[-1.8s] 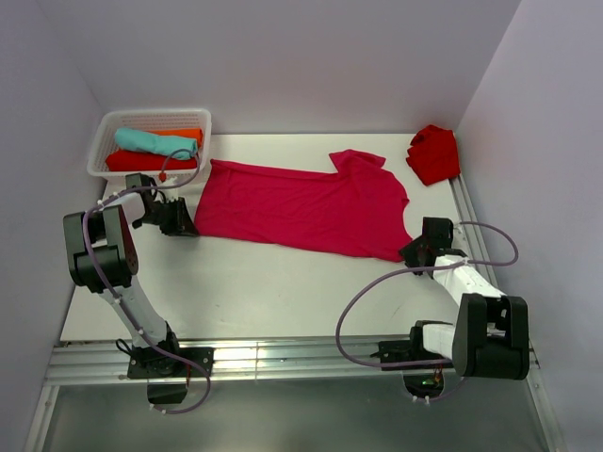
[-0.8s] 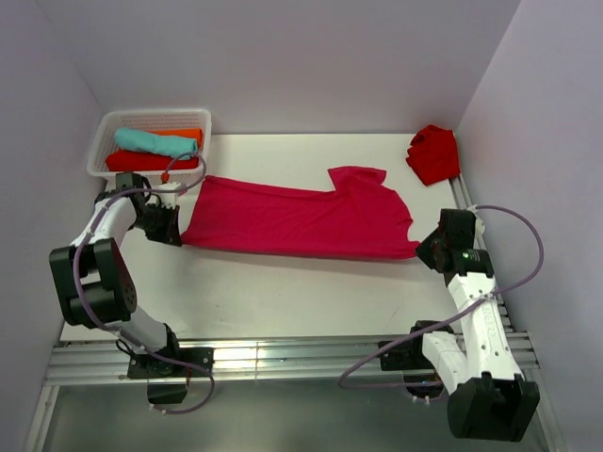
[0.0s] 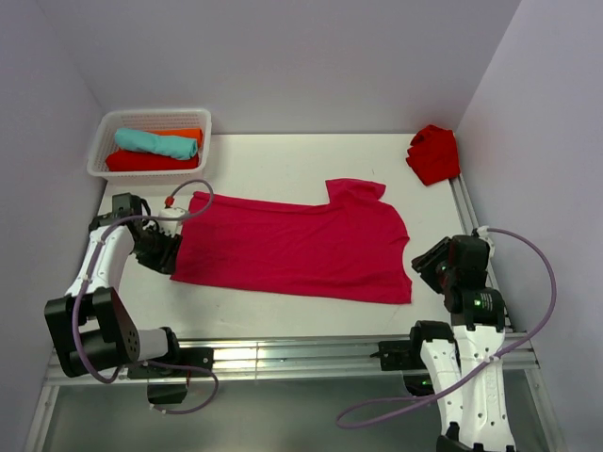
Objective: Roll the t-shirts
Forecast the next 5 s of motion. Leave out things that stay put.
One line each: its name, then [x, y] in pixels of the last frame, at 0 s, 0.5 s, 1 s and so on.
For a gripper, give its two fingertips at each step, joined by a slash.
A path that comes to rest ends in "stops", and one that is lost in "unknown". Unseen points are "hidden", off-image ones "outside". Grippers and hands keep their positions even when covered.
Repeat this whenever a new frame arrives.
robot's left gripper: [166, 268]/[175, 272] [170, 212]/[182, 218] [194, 195]/[204, 200] [193, 189]/[203, 195] [196, 191]/[201, 193] [196, 191]/[201, 193] [194, 187]/[200, 189] [186, 191]/[193, 190] [191, 198]/[198, 197] stops
robot's right gripper: [414, 261]/[424, 271] [411, 221]/[419, 229] [404, 196]/[411, 202] [401, 193]/[408, 198] [399, 187]/[405, 192] stops

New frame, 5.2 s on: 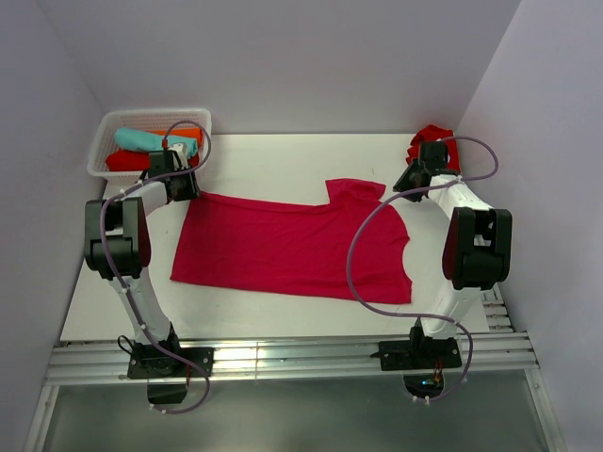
robot's right gripper: [395, 190]/[401, 194] [395, 190]/[400, 194] [394, 192]/[400, 196] [394, 194]/[399, 198] [389, 194]/[396, 198] [373, 177]/[383, 183] [367, 185]/[379, 191] [373, 184]/[382, 189] [379, 180]/[388, 184] [379, 188]/[386, 190] [382, 187]/[382, 187]

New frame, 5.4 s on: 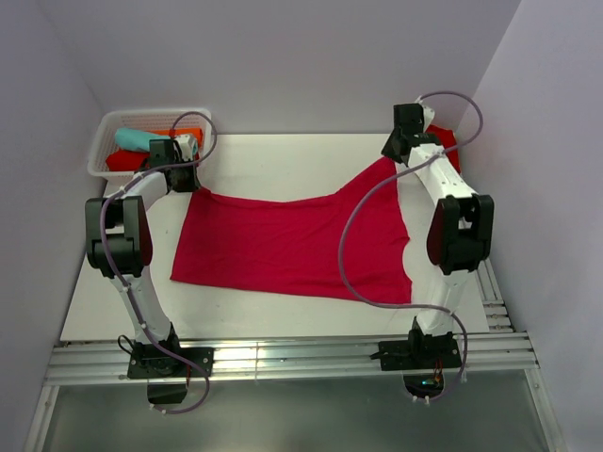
crimson t-shirt: [301, 242] [297, 243] [295, 245] [293, 250] [292, 255] stops
robot's left gripper: [201, 186]/[201, 186] [200, 187]/[200, 187] [198, 191]/[198, 191] [192, 195]/[192, 195] [187, 206]/[187, 206] [184, 214]/[184, 214] [184, 223]/[184, 223] [185, 230]/[185, 230] [184, 233]/[184, 233] [179, 236]/[187, 237] [169, 219]/[178, 220]
robot's right gripper: [391, 156]/[391, 156] [397, 177]/[397, 177] [404, 193]/[404, 193] [406, 225]/[406, 225] [411, 234]/[411, 234] [413, 245]/[413, 245] [411, 257]/[411, 257] [410, 259]/[410, 259] [410, 264]/[410, 264] [404, 258]/[413, 267] [376, 231]/[385, 237]

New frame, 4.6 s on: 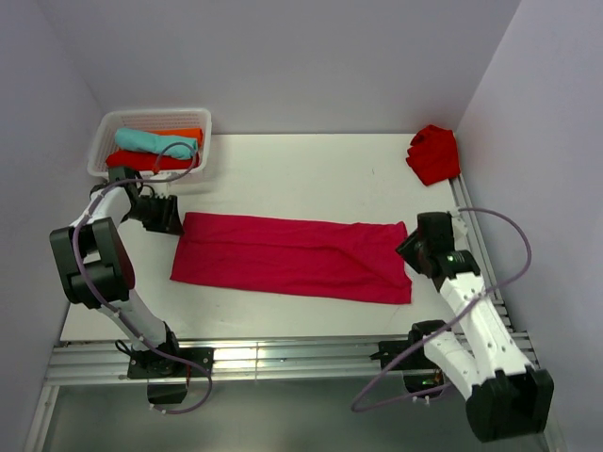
robot's left gripper: [176, 232]/[184, 233] [169, 217]/[177, 218] [169, 218]/[177, 219] [169, 218]/[177, 219] [171, 218]/[178, 219] [175, 218]/[182, 219] [177, 218]/[185, 220] [180, 219]/[187, 220] [198, 227]/[207, 231] [230, 233]/[237, 244] [251, 245]/[255, 257]
robot's right gripper: [399, 249]/[408, 258] [369, 228]/[378, 233] [361, 233]/[369, 237] [364, 235]/[364, 235] [356, 237]/[356, 237] [339, 259]/[340, 259] [339, 265]/[343, 266] [359, 254]/[361, 255] [354, 272]/[356, 273] stops

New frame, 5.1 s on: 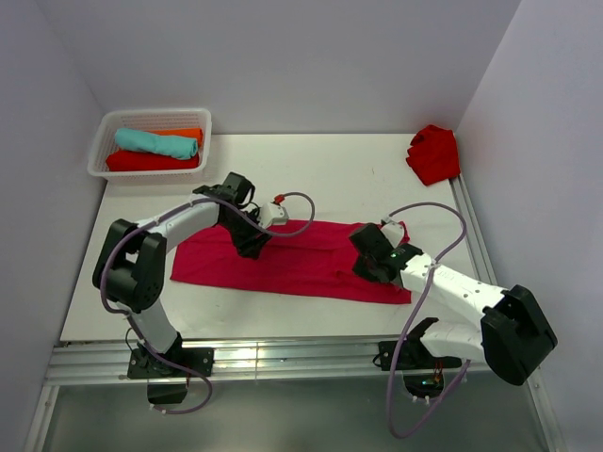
robot's left gripper: [255, 245]/[258, 258] [267, 254]/[269, 265] [272, 256]/[273, 265] [272, 257]/[274, 266] [272, 260]/[273, 264] [273, 262]/[273, 262] [272, 262]/[272, 262] [272, 261]/[272, 261] [271, 260]/[271, 260] [268, 256]/[268, 256] [266, 254]/[266, 254]
robot's right gripper: [358, 271]/[360, 271] [362, 275]/[363, 275] [362, 276]/[363, 276] [362, 275]/[363, 276] [361, 275]/[362, 276] [362, 276]/[363, 277] [363, 278]/[364, 278] stops

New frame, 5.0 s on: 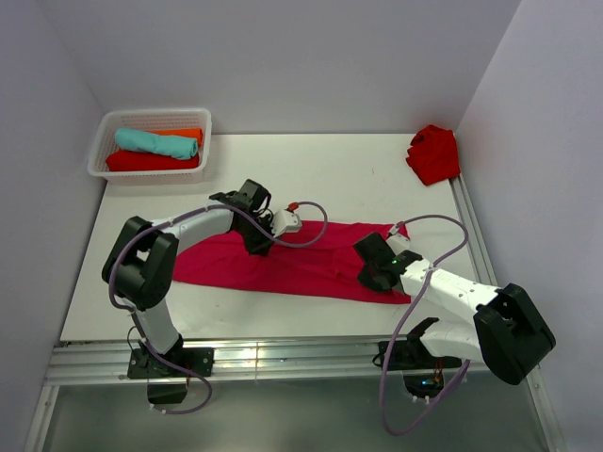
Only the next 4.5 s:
robot's left gripper: [267, 255]/[267, 255] [263, 250]/[265, 254] [235, 213]/[242, 221] [176, 226]/[185, 229] [183, 238]/[191, 241] [186, 244]/[193, 246] [190, 245]/[191, 245] [189, 244]/[189, 244] stops
robot's right gripper: [363, 281]/[366, 283] [362, 280]/[366, 283] [365, 277]/[370, 280] [362, 266]/[368, 270] stops

